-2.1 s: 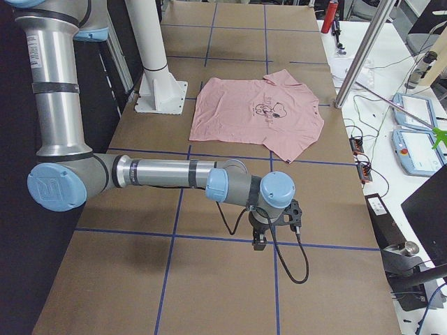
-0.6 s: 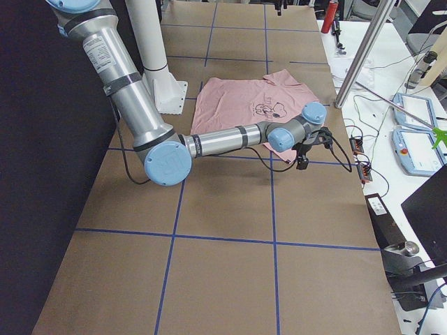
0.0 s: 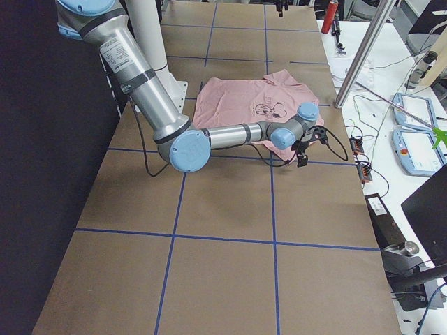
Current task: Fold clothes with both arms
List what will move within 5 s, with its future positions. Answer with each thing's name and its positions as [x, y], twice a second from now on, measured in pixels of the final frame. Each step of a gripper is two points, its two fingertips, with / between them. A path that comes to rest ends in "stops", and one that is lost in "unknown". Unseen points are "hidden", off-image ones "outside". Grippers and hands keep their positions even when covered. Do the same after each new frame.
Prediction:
robot's left gripper: [286, 12]/[281, 18] [286, 11]/[282, 17] [286, 10]/[282, 16] [286, 10]/[282, 17] [286, 10]/[282, 17] [286, 10]/[281, 17] [286, 11]/[281, 17] [286, 11]/[282, 17] [284, 24]/[282, 31] [277, 51]/[278, 57] [279, 63]/[282, 70]
robot's right gripper: [293, 151]/[299, 166] [288, 153]/[293, 168] [286, 157]/[290, 168] [289, 161]/[289, 162] [289, 146]/[290, 146] [283, 127]/[283, 127] [292, 114]/[292, 114] [289, 108]/[291, 114] [285, 100]/[286, 113] [276, 107]/[275, 120] [274, 115]/[274, 130]

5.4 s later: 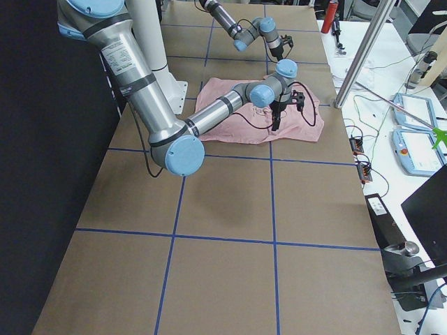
robot's left gripper: [282, 65]/[285, 73] [283, 66]/[285, 73] [283, 68]/[285, 74] [285, 71]/[285, 74] [286, 70]/[286, 70] [284, 76]/[284, 76] [286, 92]/[286, 92] [285, 87]/[288, 92] [264, 71]/[267, 77] [251, 56]/[252, 62] [246, 49]/[247, 54]
robot's right gripper: [273, 115]/[273, 130] [273, 115]/[273, 129] [273, 115]/[273, 130] [273, 115]/[273, 130] [273, 116]/[273, 131] [273, 116]/[273, 130] [272, 116]/[272, 130] [272, 115]/[272, 129] [264, 115]/[262, 130] [233, 118]/[229, 133] [209, 125]/[203, 138]

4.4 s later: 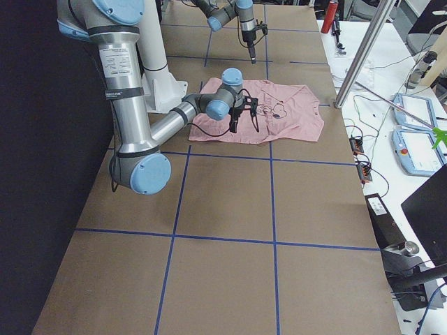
robot's left gripper: [252, 58]/[253, 64] [247, 50]/[247, 55] [245, 47]/[245, 52] [245, 46]/[245, 51] [245, 46]/[246, 51] [245, 46]/[246, 51] [245, 47]/[245, 52] [222, 62]/[226, 68] [204, 71]/[209, 79] [205, 74]/[210, 82] [205, 76]/[210, 84]
robot's right gripper: [238, 118]/[234, 132] [211, 124]/[206, 137] [200, 129]/[194, 141] [197, 130]/[192, 143] [196, 133]/[191, 144] [193, 136]/[191, 140] [193, 135]/[193, 135] [197, 128]/[197, 128] [200, 124]/[200, 124] stops

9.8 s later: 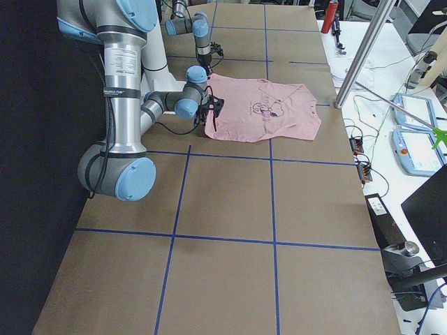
pink printed T-shirt: [259, 110] [253, 106] [251, 105] [248, 105] [247, 104] [253, 104] [259, 103] stops
robot's left gripper: [208, 79]/[208, 79] [205, 71]/[205, 71] [193, 62]/[194, 62] [198, 59]/[198, 60] [220, 58]/[220, 58] [241, 64]/[241, 64] [264, 67]/[264, 67] [270, 73]/[270, 74] [271, 75]/[271, 75] [270, 71]/[274, 76] [269, 68]/[275, 76]
robot's right gripper: [204, 124]/[204, 124] [197, 116]/[197, 116] [178, 105]/[178, 106] [190, 103]/[189, 103] [228, 103]/[228, 104] [261, 103]/[261, 104] [280, 110]/[280, 111] [288, 116]/[288, 116] [288, 115]/[288, 115] [287, 115]/[285, 120] [284, 113]/[281, 129]

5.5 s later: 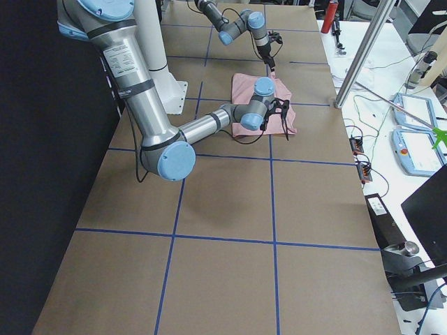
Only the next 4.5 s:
pink printed T-shirt: [263, 105] [263, 105] [263, 105] [263, 105] [262, 105] [256, 109] [251, 112] [241, 116] [229, 121] [218, 124]
robot's left gripper: [266, 64]/[272, 72] [265, 63]/[270, 70] [264, 63]/[269, 69] [262, 61]/[268, 68] [260, 62]/[266, 69] [260, 63]/[265, 70] [257, 64]/[263, 70] [252, 66]/[258, 72] [244, 69]/[249, 76] [220, 80]/[226, 87]
robot's right gripper: [268, 113]/[264, 128] [251, 118]/[246, 132] [241, 124]/[236, 137] [236, 126]/[231, 139] [236, 130]/[233, 137] [236, 133]/[236, 134] [224, 134]/[224, 135] [185, 133]/[185, 133] [173, 122]/[171, 127] [195, 102]/[189, 117]

